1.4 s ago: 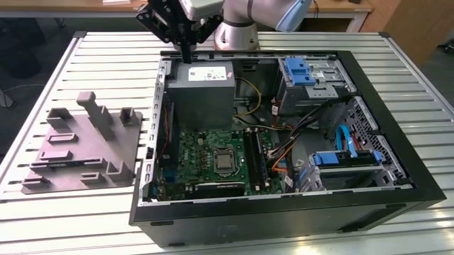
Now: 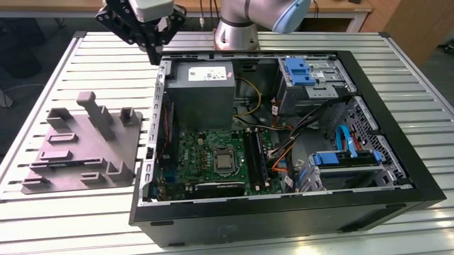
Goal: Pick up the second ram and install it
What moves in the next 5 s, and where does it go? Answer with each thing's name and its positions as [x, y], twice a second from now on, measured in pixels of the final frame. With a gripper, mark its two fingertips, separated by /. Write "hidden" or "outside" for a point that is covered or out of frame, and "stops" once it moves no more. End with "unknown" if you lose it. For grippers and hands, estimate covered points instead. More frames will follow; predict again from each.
gripper: [158, 66]/[158, 66] [151, 67]/[150, 67] [144, 67]/[143, 67] [136, 68]/[135, 68] [126, 68]/[126, 68] [117, 69]/[117, 69] [109, 69]/[109, 69] [101, 70]/[100, 70] [91, 70]/[90, 70] [80, 71]/[80, 71] [69, 72]/[68, 72]

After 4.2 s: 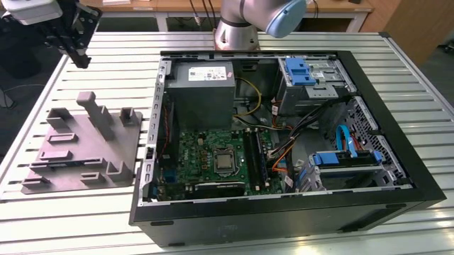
gripper: [87, 71]/[86, 71] [76, 72]/[75, 72] [64, 72]/[64, 72] [55, 73]/[54, 73] [45, 74]/[44, 74] [34, 74]/[34, 74] [25, 75]/[24, 75] [15, 76]/[15, 76] [5, 76]/[5, 76] outside outside

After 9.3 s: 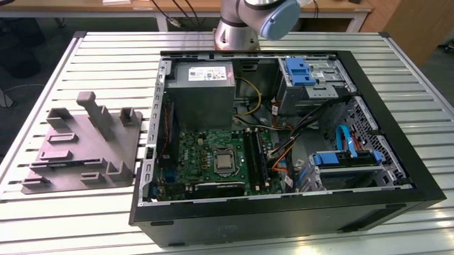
gripper: outside outside outside [0, 114]/[0, 114] [4, 120]/[3, 120] [4, 129]/[4, 129] [5, 138]/[4, 138] [5, 146]/[5, 146] [5, 153]/[5, 153] [5, 160]/[5, 160] [14, 165]/[14, 165]

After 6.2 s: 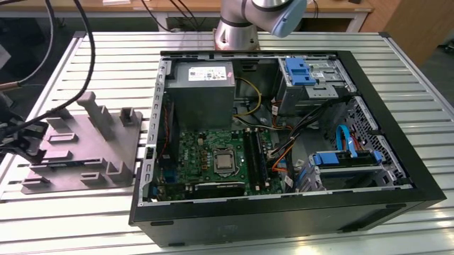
gripper: [44, 164]/[44, 164] [55, 165]/[54, 165] [59, 166]/[59, 166] [62, 168]/[62, 168] [65, 167]/[65, 167] [70, 164]/[69, 164] [72, 161]/[72, 161] stops

